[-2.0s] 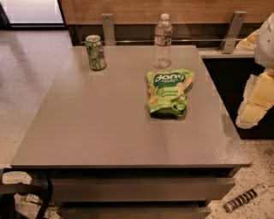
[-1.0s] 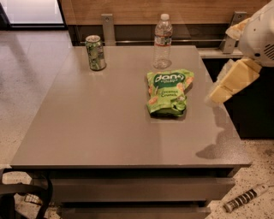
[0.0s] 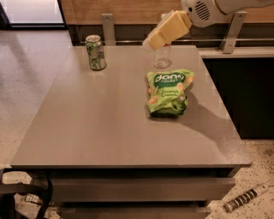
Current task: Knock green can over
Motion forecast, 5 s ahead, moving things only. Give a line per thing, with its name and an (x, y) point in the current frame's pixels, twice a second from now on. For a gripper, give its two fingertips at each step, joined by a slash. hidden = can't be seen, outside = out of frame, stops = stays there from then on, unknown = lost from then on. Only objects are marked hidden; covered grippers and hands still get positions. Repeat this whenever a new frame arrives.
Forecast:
robot gripper: (146, 46)/(176, 0) (130, 51)/(163, 8) (115, 56)/(150, 16) (102, 59)/(139, 24) (94, 60)/(133, 30) (88, 61)/(128, 34) (83, 61)/(122, 35) (83, 64)/(121, 39) (81, 65)/(117, 41) (84, 59)/(105, 46) (86, 57)/(101, 48)

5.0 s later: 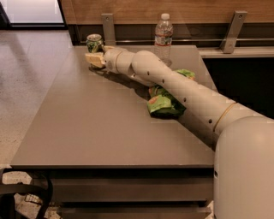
green soda can: (97, 51) (97, 51) (96, 51) (98, 45) (102, 39) (103, 39) (103, 44) (104, 50) (106, 56) (105, 61) (105, 62)
robot gripper: (86, 57)/(101, 48) (86, 57)/(101, 48) (86, 56)/(100, 47) (88, 51)/(102, 42) (92, 44)/(106, 35) (94, 46)/(107, 37) (94, 51)/(107, 41) (96, 58)/(109, 47) (98, 65)/(111, 53) (98, 69)/(110, 57) (98, 70)/(110, 59)

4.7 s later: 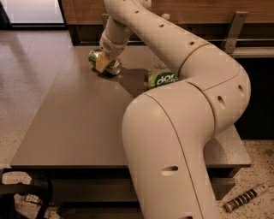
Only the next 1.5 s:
robot gripper: (98, 70)/(110, 59) (98, 70)/(110, 59) (97, 72)/(111, 58) (95, 75)/(114, 56)

